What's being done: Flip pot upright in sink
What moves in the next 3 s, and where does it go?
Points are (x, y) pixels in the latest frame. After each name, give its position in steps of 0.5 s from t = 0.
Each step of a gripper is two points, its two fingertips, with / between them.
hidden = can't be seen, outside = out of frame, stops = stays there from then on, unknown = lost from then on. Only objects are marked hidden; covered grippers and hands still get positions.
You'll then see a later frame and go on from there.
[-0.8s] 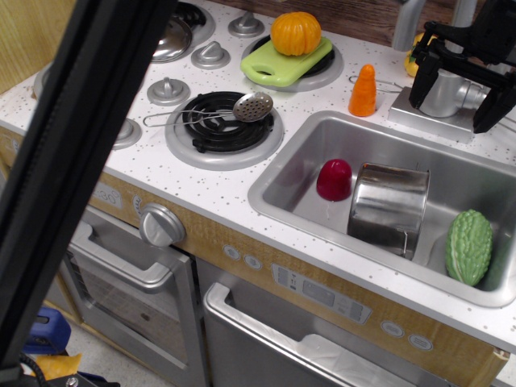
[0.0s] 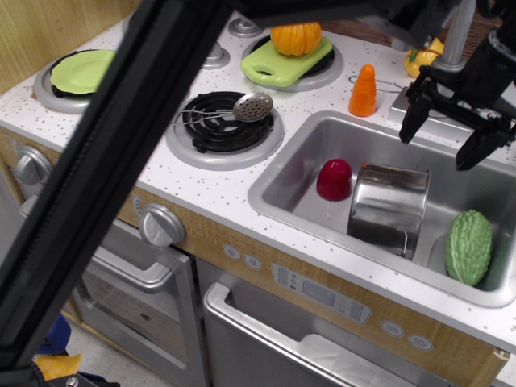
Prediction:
steel pot: (389, 210) (389, 210) (385, 210) (375, 212) (382, 212) (392, 211) (398, 211)
black gripper: (404, 142)/(460, 168) (393, 150)/(443, 182) (380, 161)/(424, 194) (362, 175)/(401, 204) (356, 184)/(388, 204) (353, 191)/(376, 203) (351, 196)/(369, 202)

